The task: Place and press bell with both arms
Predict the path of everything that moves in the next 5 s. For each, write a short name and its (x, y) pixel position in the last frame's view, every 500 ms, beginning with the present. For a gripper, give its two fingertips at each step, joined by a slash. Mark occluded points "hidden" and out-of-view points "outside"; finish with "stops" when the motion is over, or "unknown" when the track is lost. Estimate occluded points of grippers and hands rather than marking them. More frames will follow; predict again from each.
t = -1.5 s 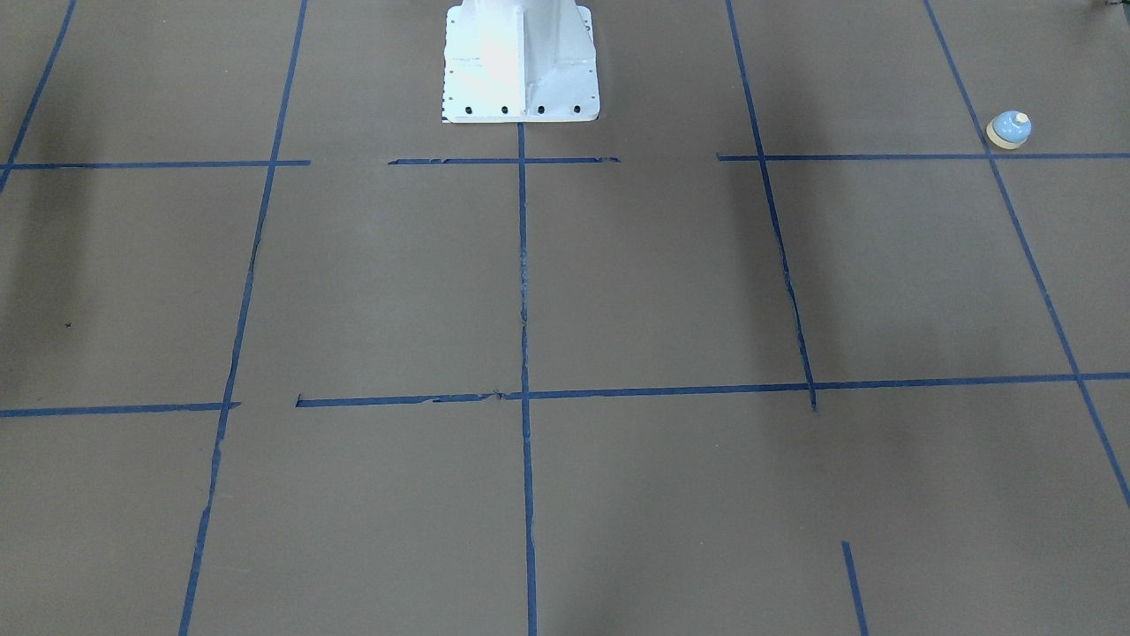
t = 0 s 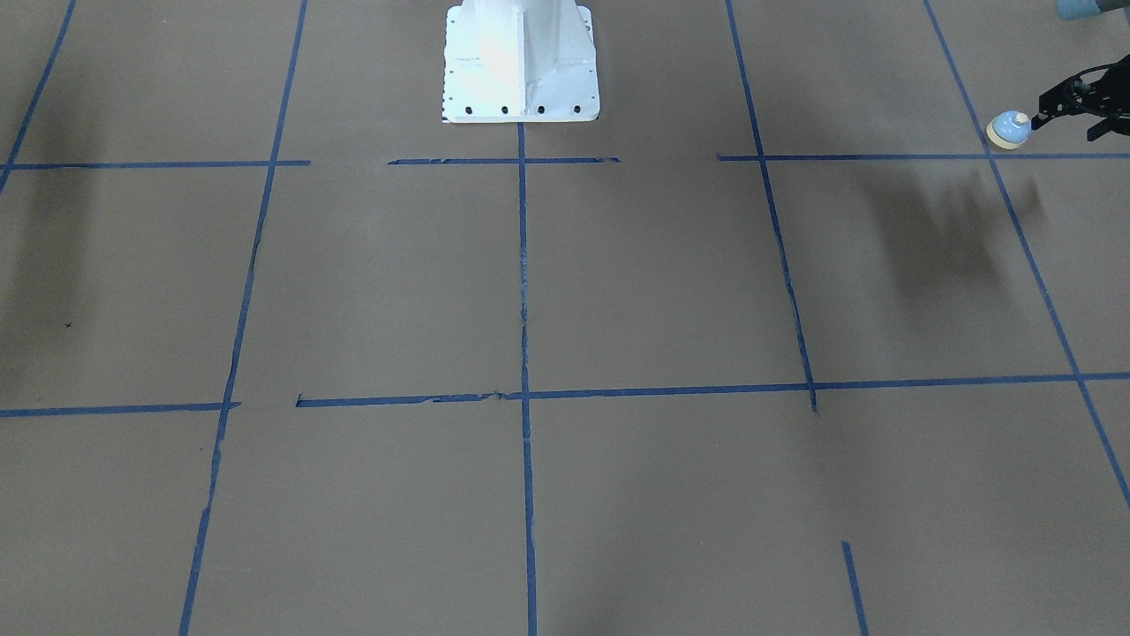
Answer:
small blue bell: (1008, 129) (1008, 129) (1008, 129) (1009, 132) (1016, 146) (1022, 184) (935, 238) (820, 295) (712, 333) (613, 344) (526, 353)
robot's left gripper: (1089, 136)/(1038, 125) (1050, 138)/(1001, 127) (1040, 136)/(991, 126) (1030, 135)/(987, 126) (1028, 146)/(992, 138) (1037, 194)/(999, 185) (998, 262)/(958, 255) (873, 314)/(830, 309) (669, 356)/(626, 360) (570, 360)/(526, 365) (552, 342)/(505, 348)

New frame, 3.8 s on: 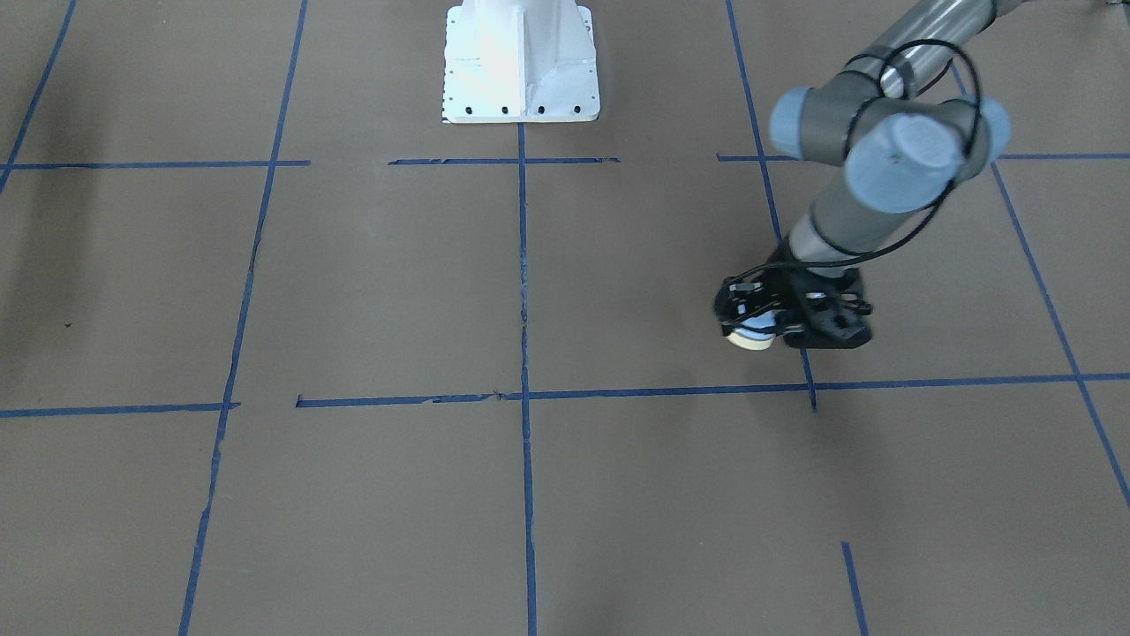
small blue bell: (754, 329) (655, 339) (556, 350) (526, 353) stops
robot's left gripper: (749, 333)/(706, 333) (594, 368)/(550, 374) (555, 347)/(512, 352) (559, 342)/(497, 351) (616, 336)/(548, 343) (808, 307)/(736, 301) (1021, 281)/(944, 269) outside/(1071, 232) outside/(1099, 218) stops
robot's right gripper: outside outside outside outside outside (6, 249)/outside (237, 273)/(167, 278) (440, 262)/(371, 259) (540, 297)/(481, 292) (543, 342)/(514, 340) (524, 347)/(524, 347)

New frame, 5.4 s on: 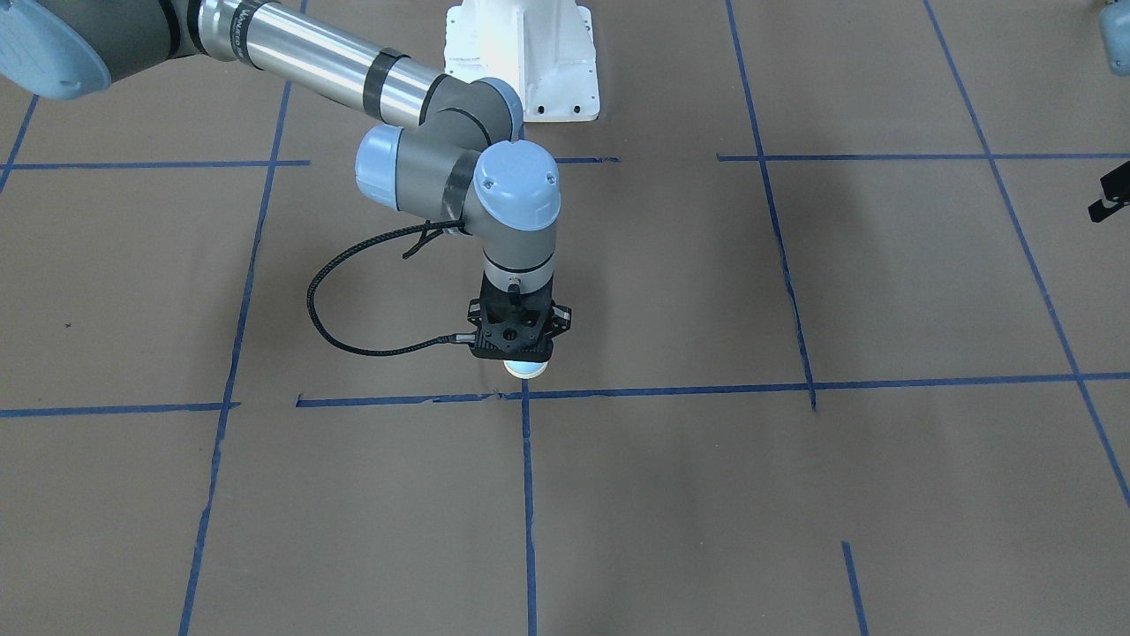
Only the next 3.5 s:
robot's left gripper: outside/(1098, 216) outside/(1098, 216) outside/(1099, 214) outside/(1103, 196) outside/(1121, 181) outside stops
robot's right gripper: (523, 348)/(523, 348) (539, 351)/(536, 350) (486, 391)/(440, 387) (242, 404)/(156, 414) outside outside outside outside

